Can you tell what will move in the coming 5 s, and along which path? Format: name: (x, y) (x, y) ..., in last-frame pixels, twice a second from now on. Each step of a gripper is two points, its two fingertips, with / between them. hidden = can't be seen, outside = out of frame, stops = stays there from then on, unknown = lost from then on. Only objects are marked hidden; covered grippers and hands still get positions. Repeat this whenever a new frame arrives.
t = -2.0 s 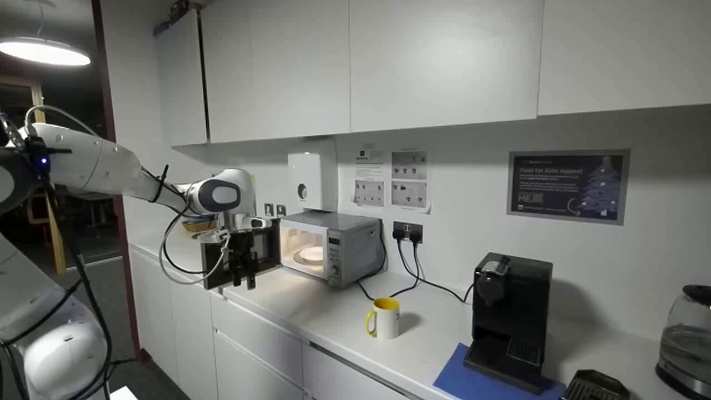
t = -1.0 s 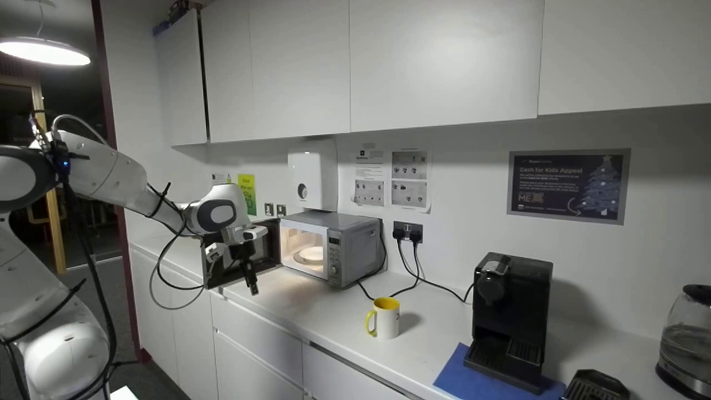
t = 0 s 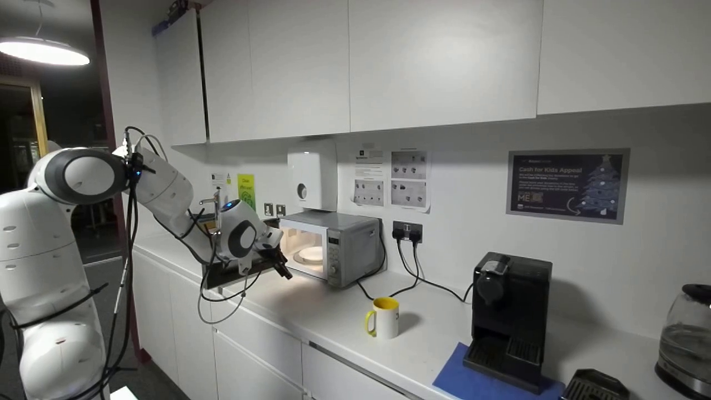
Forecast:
gripper: (291, 277)/(286, 262) (292, 277)/(287, 262) (296, 281)/(291, 266) (303, 278)/(297, 263) (305, 267)/(298, 253) (305, 265)/(299, 250) (302, 265)/(297, 249) (302, 265)/(297, 249) (303, 266)/(297, 250) (303, 266)/(299, 250) (304, 262)/(301, 245)

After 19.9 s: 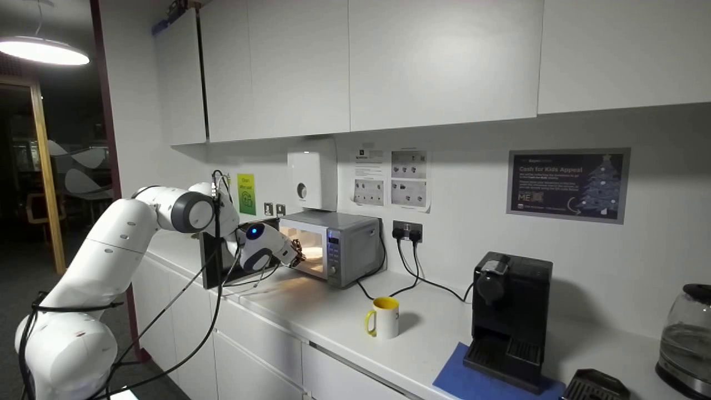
white plate: (312, 253) (312, 255) (311, 256) (309, 252) (308, 248) (306, 245) (305, 242) (303, 246) (301, 252) (299, 249) (297, 246)
gripper: (305, 259)/(305, 258) (304, 262)/(304, 261) (303, 261)/(303, 261) (300, 257)/(300, 257) (299, 258)/(299, 258) (297, 252)/(297, 251) (294, 245)/(294, 244) (291, 251)/(292, 251) (288, 257)/(288, 256) (286, 253)/(286, 253) (284, 251)/(284, 251)

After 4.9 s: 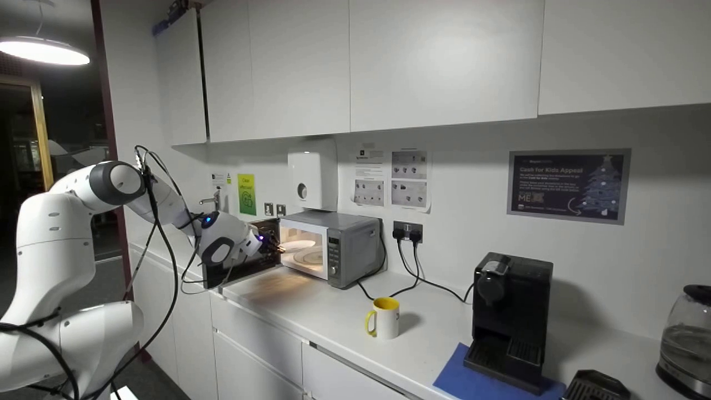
white plate: (297, 246) (297, 248) (295, 251) (291, 252) (286, 250) (283, 251) (281, 253) (281, 256) (282, 260) (282, 263) (288, 273)
gripper: (284, 251)/(284, 251) (284, 251)/(284, 251) (282, 257)/(282, 256) (277, 257)/(277, 256) (272, 256)/(272, 255) (267, 258)/(267, 258) (264, 261)/(264, 260) (264, 264)/(264, 264) (263, 265)/(264, 264) (263, 271)/(263, 271) (268, 281)/(268, 281)

